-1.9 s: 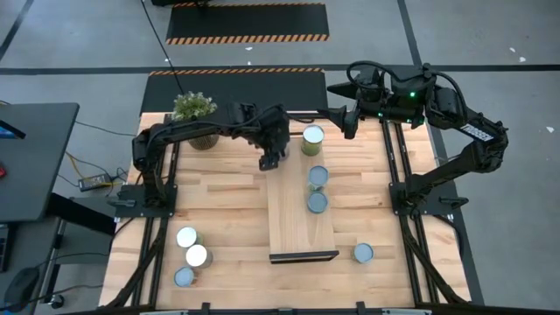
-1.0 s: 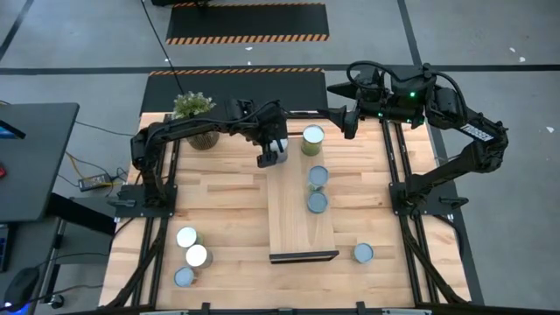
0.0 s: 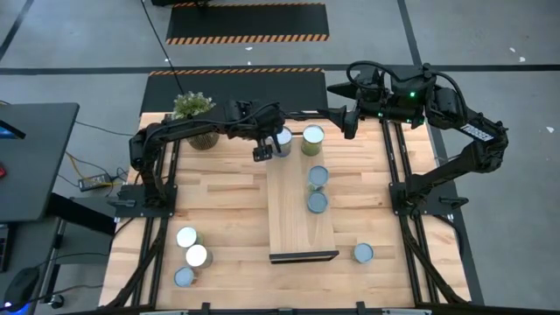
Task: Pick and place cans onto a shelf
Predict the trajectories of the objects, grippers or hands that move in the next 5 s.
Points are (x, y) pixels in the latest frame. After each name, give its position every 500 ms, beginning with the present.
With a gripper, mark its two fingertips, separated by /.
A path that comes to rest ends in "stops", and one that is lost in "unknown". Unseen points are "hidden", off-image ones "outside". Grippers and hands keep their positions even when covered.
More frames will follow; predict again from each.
robot's left gripper: (264, 123)/(269, 146) (248, 133)/(261, 153) (241, 150)/(252, 171) (249, 151)/(258, 175) (239, 168)/(247, 192) (222, 200)/(232, 222) (189, 223)/(193, 249) (199, 243)/(190, 270) (204, 246)/(184, 264) (202, 245)/(179, 258) (208, 250)/(186, 262)
robot's right gripper: (317, 108)/(327, 89) (317, 108)/(327, 89) (316, 107)/(326, 88) (316, 106)/(326, 86) (309, 126)/(314, 111) (324, 178)/(327, 157) (333, 207)/(332, 182) (330, 209)/(332, 182) (328, 207)/(331, 180) (327, 206)/(331, 180) (324, 201)/(330, 176)

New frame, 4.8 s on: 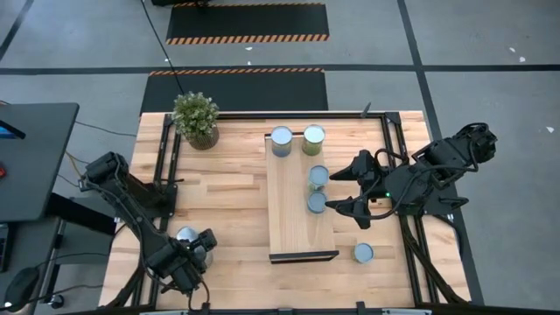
tall can with blue label: (200, 256) (203, 255) (207, 254) (228, 233) (253, 206) (268, 183) (273, 171) (273, 165) stops
robot's left gripper: (208, 245)/(186, 257) (208, 252)/(187, 263) (210, 248)/(194, 261) (228, 233)/(226, 253) (250, 197)/(255, 214) (259, 170)/(265, 186) (262, 158)/(268, 174) (268, 152)/(270, 171) (270, 152)/(271, 172) (273, 149)/(273, 172) (280, 151)/(278, 175)
robot's right gripper: (326, 204)/(330, 179) (323, 199)/(329, 175) (322, 198)/(328, 173) (332, 187)/(337, 164) (338, 177)/(343, 153) (346, 163)/(353, 141) (339, 167)/(346, 148) (339, 162)/(347, 144) (338, 160)/(347, 142) (336, 158)/(344, 140) (335, 157)/(343, 139)

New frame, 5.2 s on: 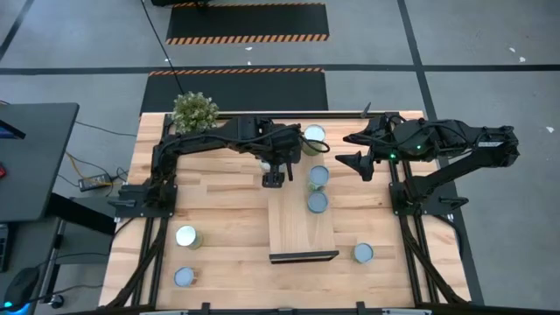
tall can with blue label: (271, 166) hidden (272, 166) (277, 165) (295, 161) (304, 160) stops
robot's left gripper: (285, 151)/(284, 176) (277, 153)/(276, 181) (246, 146)/(251, 170) (259, 143)/(267, 165) (275, 141)/(285, 163) (284, 140)/(295, 162) (286, 149)/(293, 174) (235, 202)/(238, 227) (189, 219)/(204, 236) (174, 233)/(192, 245) (173, 235)/(190, 248)
robot's right gripper: (335, 157)/(343, 139) (335, 158)/(343, 140) (335, 159)/(342, 142) (334, 159)/(341, 142) (334, 158)/(341, 142) (332, 159)/(339, 142) (331, 161)/(337, 144) (332, 167)/(338, 149) stops

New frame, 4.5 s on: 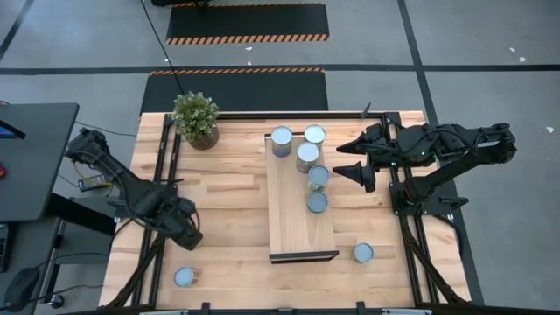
tall can with green label: (189, 237) hidden hidden hidden (201, 227) (221, 202) (248, 174) (269, 165) (277, 164) stops
robot's left gripper: (174, 233)/(192, 245) (173, 235)/(190, 248) (173, 237)/(191, 250) (183, 232)/(201, 242) (195, 229)/(208, 240) (220, 195)/(227, 209) (247, 164)/(251, 180) (271, 156)/(274, 173) (279, 157)/(280, 179) (278, 154)/(277, 178) (288, 156)/(284, 180)
robot's right gripper: (332, 169)/(336, 150) (332, 169)/(336, 149) (331, 167)/(335, 147) (331, 164)/(335, 145) (330, 162)/(335, 143) (328, 154)/(334, 137) stops

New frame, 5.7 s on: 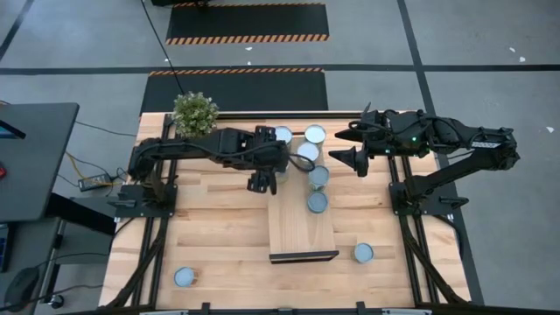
short can with orange label: (185, 277) (185, 277) (185, 277) hidden hidden hidden hidden hidden hidden (228, 250) (251, 232)
robot's left gripper: (274, 148)/(271, 173) (271, 135)/(270, 160) (250, 182)/(252, 207) (220, 239)/(222, 269) (192, 279)/(198, 306) (170, 272)/(176, 297) (174, 270)/(179, 294) (189, 265)/(193, 286) (202, 263)/(204, 279) (238, 226)/(240, 244) (275, 194)/(280, 209)
robot's right gripper: (328, 153)/(335, 136) (328, 152)/(334, 135) (328, 156)/(334, 138) (330, 166)/(333, 146) (333, 199)/(332, 176) (325, 213)/(325, 191) (323, 210)/(322, 188) (321, 207)/(321, 185) (325, 200)/(325, 178) (342, 190)/(347, 171) (348, 206)/(354, 187)

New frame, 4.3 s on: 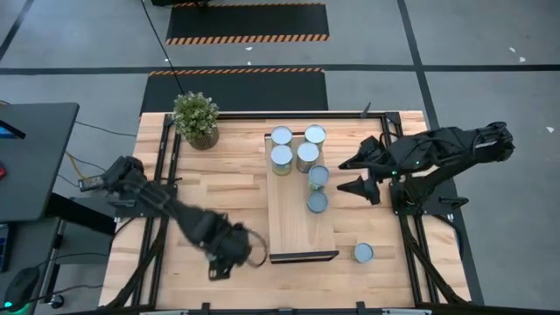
short can with orange label: (219, 257) (242, 239) (265, 221) (284, 206) (287, 205) stops
short can with silver lid: (362, 253) (362, 253) (362, 253) (362, 253) (362, 253) (362, 253) (362, 253) (363, 251) (365, 241) (347, 237) (329, 234)
robot's left gripper: (224, 246)/(225, 263) (260, 199)/(264, 215) (281, 199)/(284, 215) (293, 198)/(294, 218) (290, 191)/(292, 216) (289, 184)/(290, 211) (280, 179)/(284, 206) (275, 178)/(279, 205) (292, 184)/(294, 212) (288, 177)/(292, 204) (276, 175)/(280, 203)
robot's right gripper: (336, 188)/(338, 169) (349, 197)/(354, 178) (345, 222)/(352, 205) (352, 229)/(358, 212) (354, 232)/(360, 215) (366, 259)/(368, 237) (372, 270)/(368, 246) (361, 269)/(360, 247) (366, 245)/(368, 227) (338, 227)/(340, 207) (317, 245)/(317, 224)

